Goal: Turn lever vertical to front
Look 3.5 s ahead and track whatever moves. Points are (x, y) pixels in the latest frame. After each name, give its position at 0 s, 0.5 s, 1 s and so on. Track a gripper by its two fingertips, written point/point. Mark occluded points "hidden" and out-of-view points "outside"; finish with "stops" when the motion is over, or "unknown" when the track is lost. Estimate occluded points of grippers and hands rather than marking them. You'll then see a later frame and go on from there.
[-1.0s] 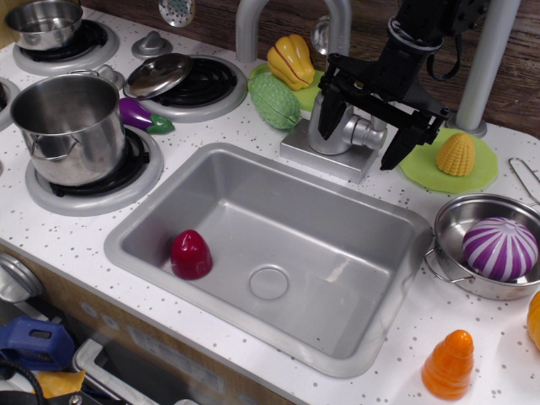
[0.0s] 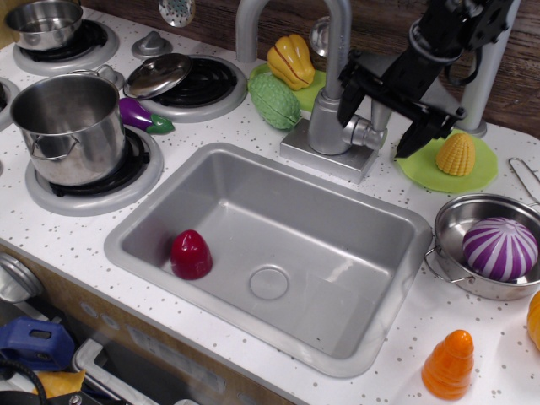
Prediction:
gray faucet lever: (382, 110) (382, 110) (382, 110) (380, 113) (377, 117) (365, 139) (362, 159) (364, 159)
black gripper: (342, 126)/(399, 157) (346, 106)/(401, 137) (343, 94)/(395, 129) (349, 104)/(391, 129) (355, 114)/(386, 129) (340, 157)/(368, 168) (337, 184)/(363, 193) (326, 154)/(381, 176)

